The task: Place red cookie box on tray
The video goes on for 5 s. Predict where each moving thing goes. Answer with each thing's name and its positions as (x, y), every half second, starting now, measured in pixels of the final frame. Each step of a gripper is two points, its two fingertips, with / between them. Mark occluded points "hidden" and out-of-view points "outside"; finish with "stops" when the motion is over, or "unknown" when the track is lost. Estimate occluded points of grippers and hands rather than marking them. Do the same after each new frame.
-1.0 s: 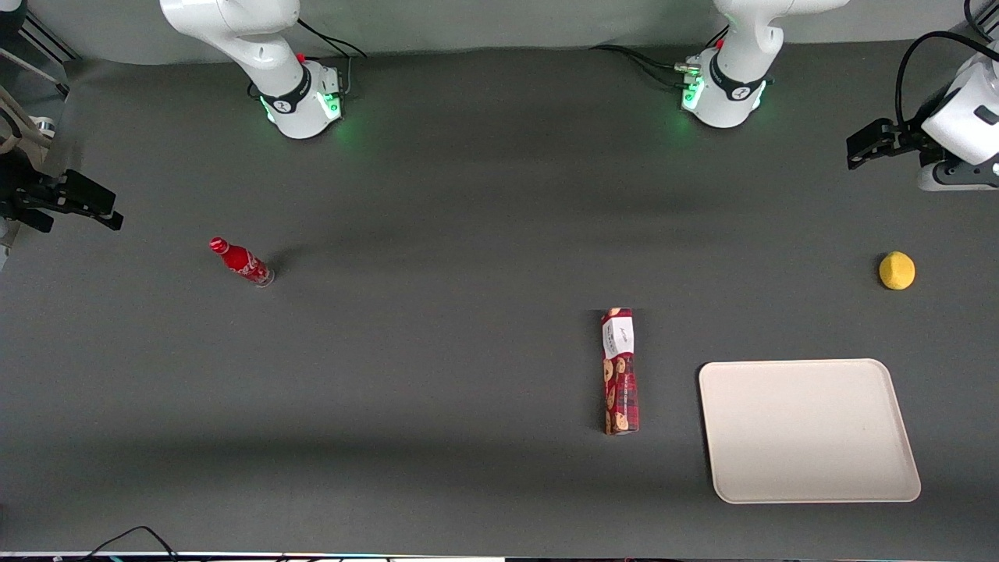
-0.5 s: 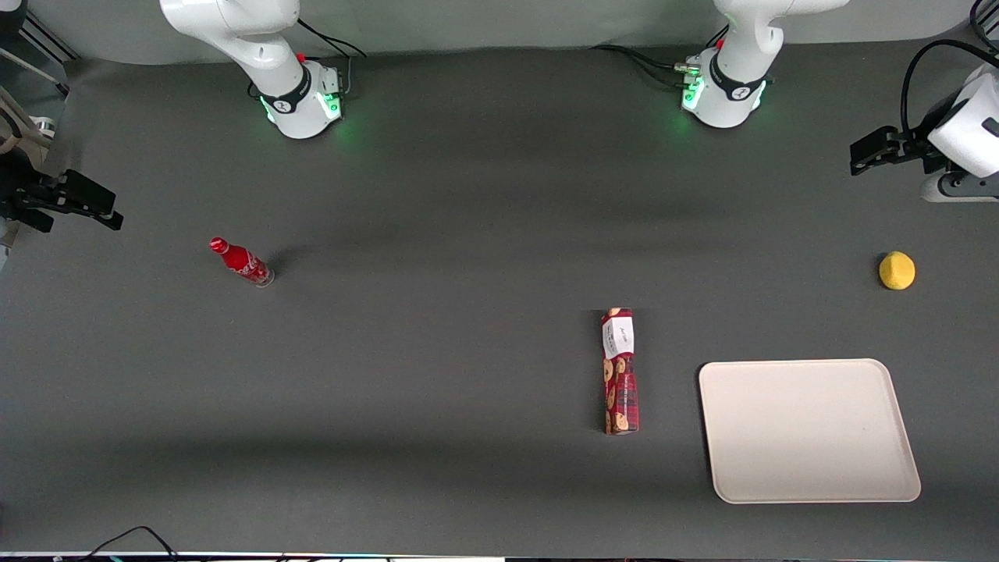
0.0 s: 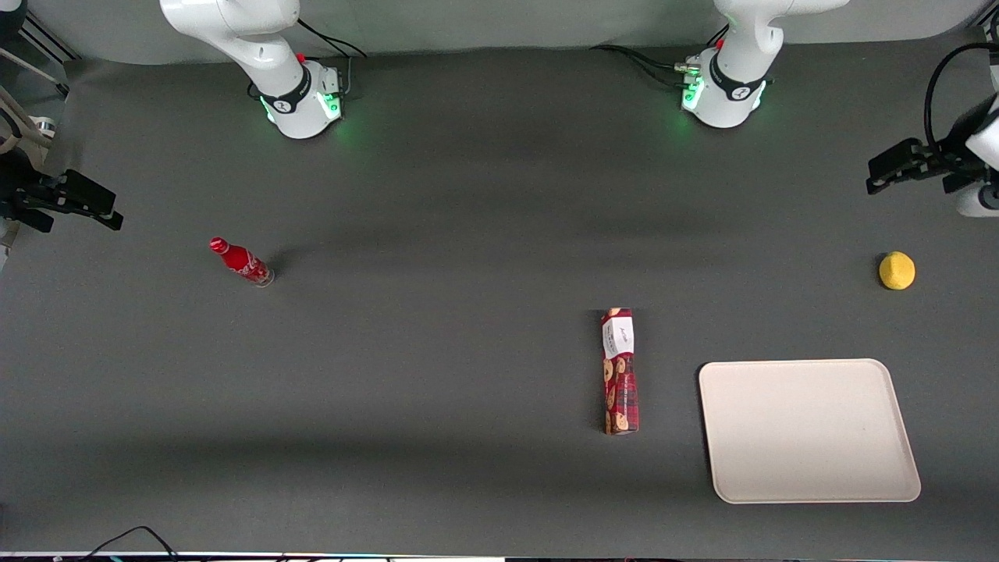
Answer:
red cookie box: (620, 372) (620, 372) (620, 372) (620, 372) (624, 373) (646, 364) (741, 325) (893, 322) (900, 380) (904, 415) (904, 420)
gripper: (868, 189)/(939, 188) (778, 295)/(835, 285) (648, 384)/(690, 370) (598, 389)/(636, 379) (608, 385)/(619, 382) (635, 384)/(643, 381) (724, 333)/(734, 329) (899, 333)/(911, 331) (904, 405)/(915, 404) (893, 423)/(903, 424) (879, 428)/(909, 429)

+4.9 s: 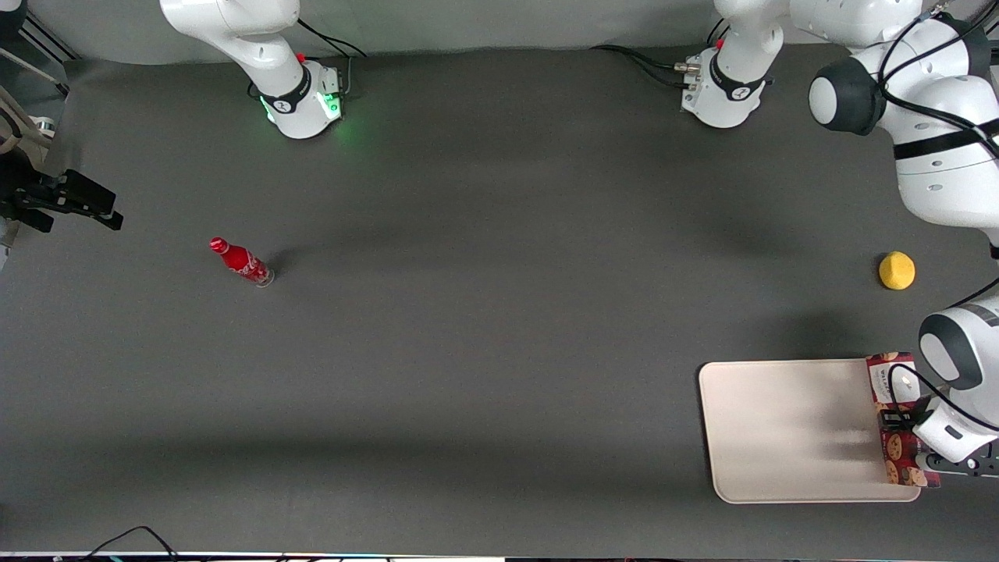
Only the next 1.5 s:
gripper: (883, 428)/(904, 429) (905, 407)/(960, 410) (977, 340)/outside (926, 221)/(996, 224)

